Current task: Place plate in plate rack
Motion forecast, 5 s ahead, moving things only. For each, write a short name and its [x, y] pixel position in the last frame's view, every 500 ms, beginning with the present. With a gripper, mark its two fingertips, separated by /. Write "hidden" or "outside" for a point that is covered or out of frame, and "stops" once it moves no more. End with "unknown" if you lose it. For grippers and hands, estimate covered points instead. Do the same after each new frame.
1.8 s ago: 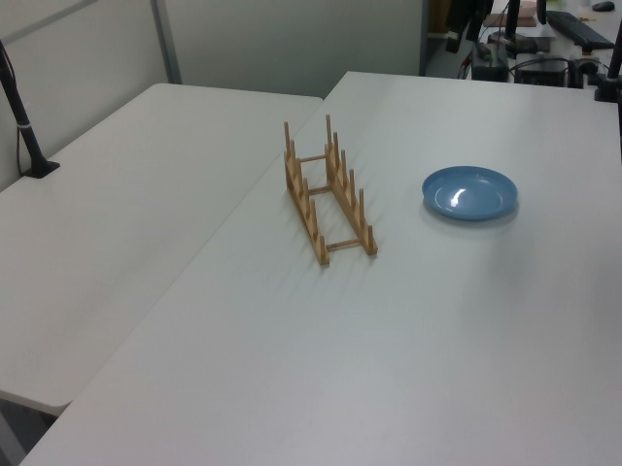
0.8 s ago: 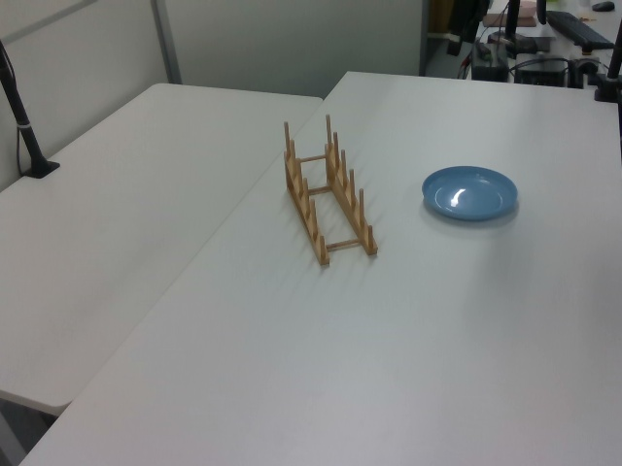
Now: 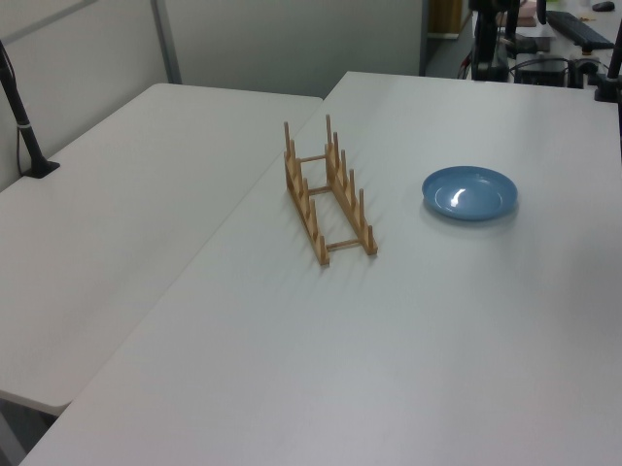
blue plate: [469, 193] [469, 193] [469, 193] [469, 193] [469, 193] [454, 192] [440, 191] stops
gripper: [478, 65]/[479, 81] [473, 107]/[471, 124] [472, 131]/[468, 149] [470, 152]/[465, 169] [470, 167]/[467, 178] [463, 169]/[462, 172] [436, 102]/[436, 102] [425, 84]/[424, 85] [452, 125]/[447, 134] [456, 150]/[447, 166] [455, 169]/[451, 178]

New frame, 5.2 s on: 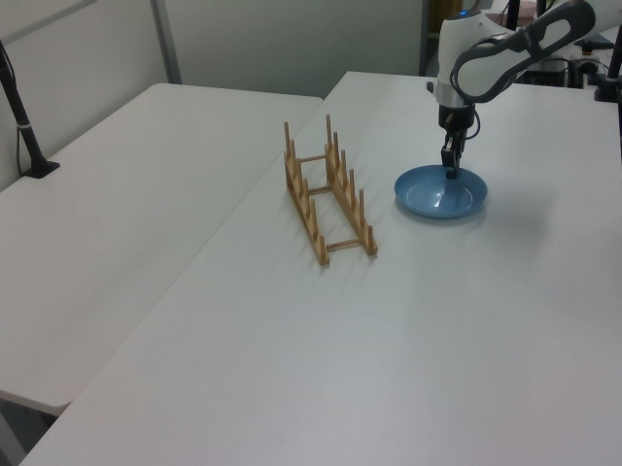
blue plate: [441, 191] [442, 191] [440, 188] [437, 181] [434, 168] [413, 122] [369, 107] [338, 146] [328, 168] [329, 187] [331, 199]
gripper: [454, 173]/[452, 177] [453, 172]/[452, 175] [451, 166]/[450, 168] [450, 156]/[449, 158] [447, 138]/[446, 139] [429, 87]/[428, 89] [386, 53]/[386, 56] [354, 98]/[353, 101] [349, 120]/[348, 123] [348, 141]/[347, 144] [348, 155]/[347, 158]

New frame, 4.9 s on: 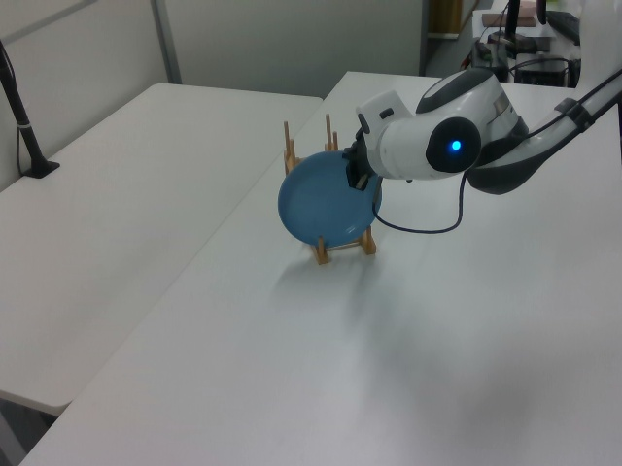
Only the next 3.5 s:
gripper: [348, 153]/[347, 156] [351, 151]/[348, 161] [361, 120]/[343, 163] [388, 105]/[361, 143] [427, 110]/[396, 128] [461, 78]/[427, 85] [463, 57]/[446, 69] [462, 55]/[449, 69]

